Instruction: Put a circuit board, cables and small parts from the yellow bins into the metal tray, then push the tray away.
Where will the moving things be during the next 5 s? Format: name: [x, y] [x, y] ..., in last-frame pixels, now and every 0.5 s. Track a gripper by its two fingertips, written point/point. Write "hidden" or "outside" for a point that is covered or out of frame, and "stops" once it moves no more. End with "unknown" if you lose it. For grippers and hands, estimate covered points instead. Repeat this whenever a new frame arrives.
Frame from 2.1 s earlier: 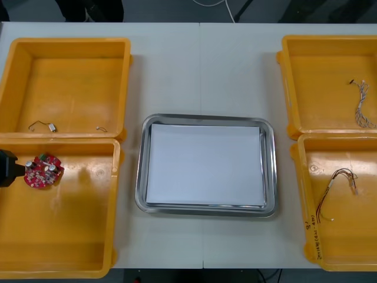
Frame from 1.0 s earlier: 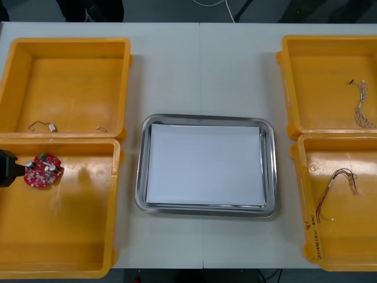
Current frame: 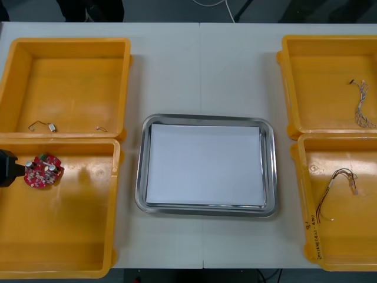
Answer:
left gripper: [25, 170]/[7, 182] [25, 170]/[7, 182] [25, 170]/[7, 182] [25, 170]/[7, 182] [27, 171]/[10, 182] [38, 169]/[20, 179] [52, 157]/[34, 166] [55, 156]/[37, 165] [57, 160]/[40, 168] [59, 162]/[42, 170] [60, 163]/[43, 171]
right gripper: outside outside outside outside outside outside outside [372, 172]/[375, 185] [357, 176]/[367, 189] [349, 181]/[362, 193] [347, 186]/[360, 198]

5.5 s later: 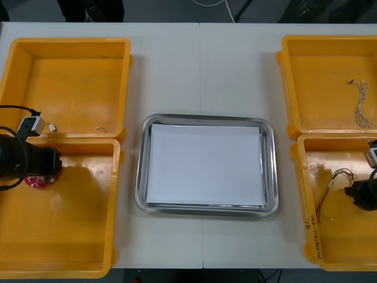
red circuit board: [44, 171] [47, 171] [52, 170] [52, 170] [53, 170] [53, 170] [53, 171] [53, 171] [50, 172] [35, 182] [31, 204]
multicoloured cable harness: [335, 188] [334, 188] [332, 188] [334, 190] [336, 192] [343, 190] [353, 192] [357, 196] [359, 200] stops
left gripper: [61, 165]/[44, 173] [58, 166]/[48, 171] [56, 167]/[51, 170] [64, 167]/[53, 173] [71, 168]/[55, 176] [76, 168]/[56, 178] [74, 169]/[58, 177] [70, 170]/[60, 176] [65, 172]/[59, 176] [50, 183]/[44, 186] [45, 204]/[39, 208]
right gripper: [345, 191]/[358, 203] [342, 193]/[353, 204] [348, 196]/[351, 200] [353, 194]/[356, 197] [358, 191]/[362, 194] [369, 188]/[371, 191] outside outside outside outside outside

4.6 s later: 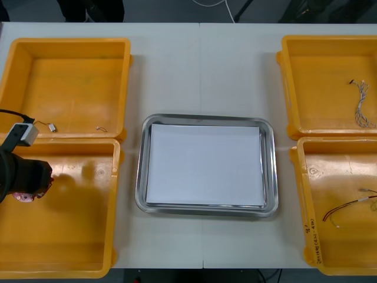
red circuit board: [32, 184] [33, 205] [43, 209] [45, 211] [52, 211] [52, 211] [52, 211] [52, 211] [51, 211] [50, 211] [48, 211]
left gripper: [47, 185]/[41, 188] [48, 205]/[42, 208] [58, 208]/[52, 212] [59, 209]/[51, 214] [65, 205]/[47, 217] [58, 198]/[39, 210] [49, 184]/[31, 196] [52, 186]/[33, 196] [58, 196]/[39, 204] [54, 198]/[41, 205] [50, 201]/[42, 205]
right gripper: outside outside outside outside outside [372, 167]/[376, 184] [365, 176]/[376, 195] [358, 182]/[372, 203] [356, 190]/[369, 211] [353, 191]/[366, 212] [350, 192]/[363, 213]

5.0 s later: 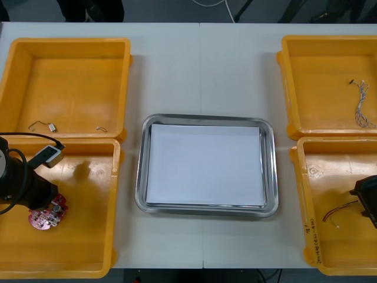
red circuit board: [48, 211] [47, 200] [47, 188] [55, 172] [85, 159] [117, 161] [139, 169] [155, 177] [166, 180] [170, 181] [170, 182]
multicoloured cable harness: [361, 201] [361, 203] [362, 206] [369, 208] [375, 208] hidden hidden [369, 144] [355, 147] [347, 150] [346, 150]
left gripper: [50, 201]/[42, 205] [47, 189]/[40, 193] [45, 176]/[38, 180] [51, 159]/[44, 163] [80, 146]/[73, 149] [114, 148]/[107, 151] [138, 157]/[131, 159] [155, 165]/[148, 167] [166, 168]/[159, 170] [170, 170]/[163, 171] [172, 171]/[164, 172]
right gripper: [350, 192]/[363, 213] [353, 197]/[362, 211] [356, 202]/[361, 209] outside outside outside outside [363, 136]/[366, 141] [347, 140]/[351, 145] [337, 143]/[341, 148] [336, 143]/[340, 148]

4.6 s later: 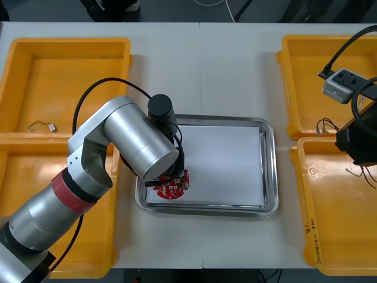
multicoloured cable harness: [346, 150] [346, 150] [345, 151] [329, 151] [301, 154] [267, 166] [252, 176] [244, 181] [243, 186] [241, 190] [238, 190]
left gripper: [171, 170]/[164, 172] [172, 171]/[164, 172] [176, 171]/[160, 173] [175, 160]/[154, 164] [161, 136]/[139, 143] [129, 106]/[106, 117] [88, 102]/[64, 113] [61, 100]/[37, 110] [49, 105]/[26, 113] [45, 111]/[24, 120] [47, 117]/[26, 125]
right gripper: [336, 143]/[340, 148] [336, 143]/[340, 148] [336, 144]/[339, 149] [319, 145]/[323, 150] [289, 152]/[292, 157] [252, 166]/[254, 170] [239, 178]/[240, 183] [234, 185]/[235, 189] [234, 190]/[235, 195] [230, 195]/[231, 200] [228, 193]/[229, 200]

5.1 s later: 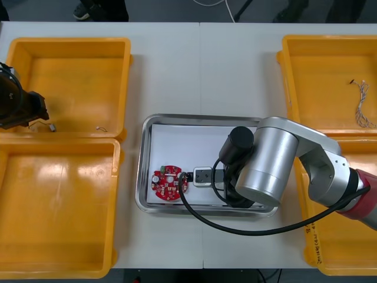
small silver part with wire: [44, 126] [44, 126] [44, 126] [44, 126] [44, 126] [45, 124] [48, 116] [54, 98] [64, 98] stops
left gripper: [48, 118]/[27, 126] [50, 122]/[29, 129] [52, 119]/[32, 128] [53, 121]/[34, 130] [56, 121]/[39, 130] [52, 121]/[43, 126] [52, 114]/[47, 117] [57, 96]/[53, 99] [68, 95]/[60, 98] [75, 94]/[58, 100] [76, 92]/[57, 99]
right gripper: [228, 192]/[229, 200] [226, 182]/[227, 203] [232, 182]/[233, 204] [241, 166]/[241, 188] [251, 138]/[250, 158] [269, 120]/[279, 133] [291, 102]/[309, 108] [320, 83]/[340, 86] [350, 76]/[370, 77] [362, 80]/[376, 80] [361, 94]/[376, 95]

